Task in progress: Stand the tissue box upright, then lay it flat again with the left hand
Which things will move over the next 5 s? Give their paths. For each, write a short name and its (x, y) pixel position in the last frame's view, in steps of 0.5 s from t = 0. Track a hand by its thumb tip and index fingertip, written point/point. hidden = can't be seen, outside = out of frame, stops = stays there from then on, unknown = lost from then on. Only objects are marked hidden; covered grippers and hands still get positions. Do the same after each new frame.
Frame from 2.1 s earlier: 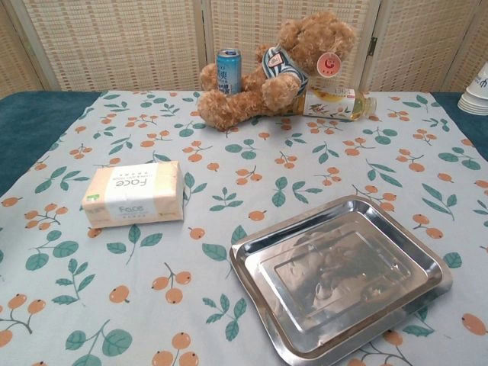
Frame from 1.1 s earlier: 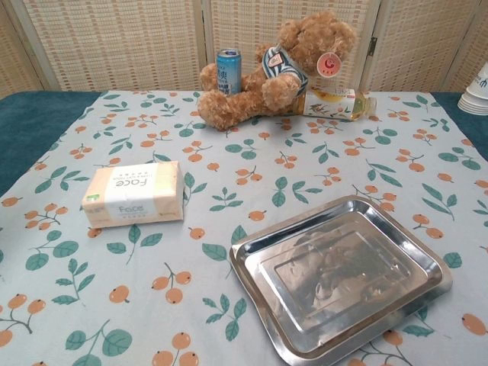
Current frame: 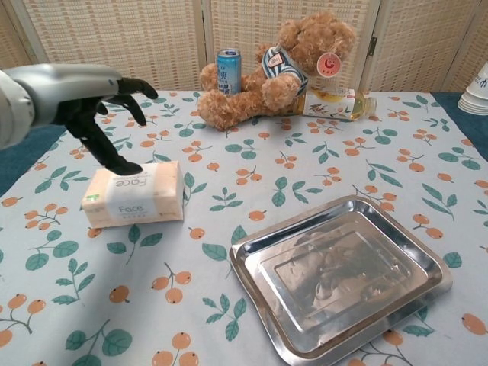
peach tissue pack: (133, 194) (133, 194) (133, 194) (133, 194) (134, 193) (143, 187) (179, 143) (179, 108) (152, 126) (146, 149) (144, 159)
left robot hand: (140, 169)/(156, 97) (169, 195)/(179, 126) (181, 204)/(191, 137) (179, 205)/(191, 144) (163, 208)/(176, 152) (168, 202)/(180, 154) (201, 146)/(200, 100) (188, 97)/(172, 60) (156, 118)/(138, 82) (151, 145)/(132, 105) (147, 158)/(121, 112)

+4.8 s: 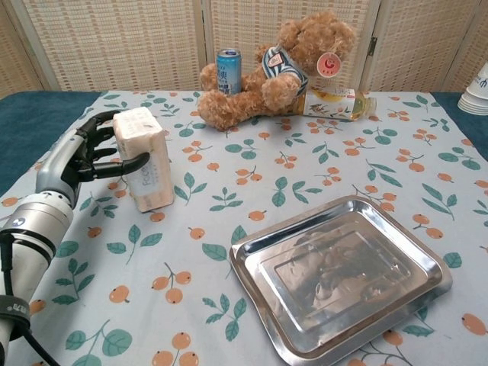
peach tissue pack: (144, 159) (143, 159) (143, 159) (143, 159) (143, 159) (143, 159) (143, 159) (143, 159) (142, 162) (143, 157) (167, 118)
left robot hand: (148, 156)/(128, 114) (146, 161)/(111, 110) (111, 132)/(69, 70) (90, 100)/(54, 14) (111, 122)/(109, 44) (138, 139)/(147, 71) (151, 148)/(158, 82) (146, 155)/(153, 92) (141, 158)/(148, 98) (142, 151)/(148, 106) (160, 112)/(157, 75)

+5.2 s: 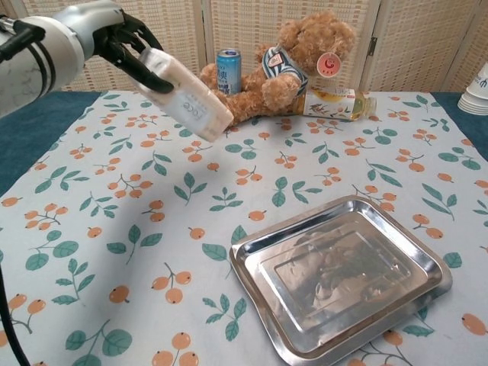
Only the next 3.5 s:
peach tissue pack: (182, 95) (167, 99) (154, 128) (155, 150) (153, 166) (150, 176) (147, 182) (147, 182)
left robot hand: (172, 88)/(162, 52) (148, 99)/(135, 71) (135, 134)/(123, 106) (136, 159)/(124, 127) (133, 177)/(114, 137) (131, 181)/(100, 127) (107, 148)/(76, 88) (70, 105)/(41, 43)

